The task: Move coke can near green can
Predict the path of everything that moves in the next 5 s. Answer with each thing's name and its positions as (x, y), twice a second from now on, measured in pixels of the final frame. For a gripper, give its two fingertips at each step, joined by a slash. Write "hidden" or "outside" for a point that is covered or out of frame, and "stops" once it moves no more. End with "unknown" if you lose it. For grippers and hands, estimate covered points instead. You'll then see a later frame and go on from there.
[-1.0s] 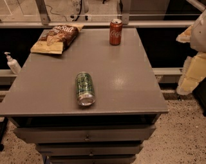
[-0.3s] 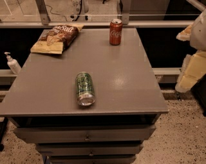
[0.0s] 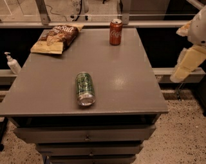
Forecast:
red coke can: (116, 32) (116, 32) (116, 32) (116, 32) (116, 32) (116, 32) (116, 32) (116, 32) (116, 32) (113, 34) (110, 37)
robot gripper: (173, 79)/(178, 32) (159, 64)/(172, 26) (142, 53)/(160, 24) (136, 52)/(155, 25) (131, 51)/(149, 27) (122, 48)/(142, 26) (115, 44)/(134, 23) (111, 38)/(131, 19) (110, 33)/(126, 19) (107, 34)/(119, 25) (105, 36)/(113, 30)

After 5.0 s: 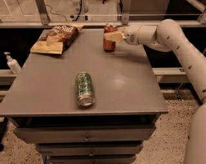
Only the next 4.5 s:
red coke can: (110, 37) (111, 43) (116, 51) (118, 57) (112, 62) (107, 68) (104, 69) (103, 69) (102, 72) (102, 72)
robot gripper: (105, 36)/(113, 30) (107, 43)/(114, 35) (112, 51)/(119, 42) (114, 59)/(121, 48) (108, 65)/(115, 52) (103, 71)/(109, 57) (100, 73)/(106, 58) (98, 73)/(105, 58) (98, 80)/(105, 53) (108, 80)/(116, 50)

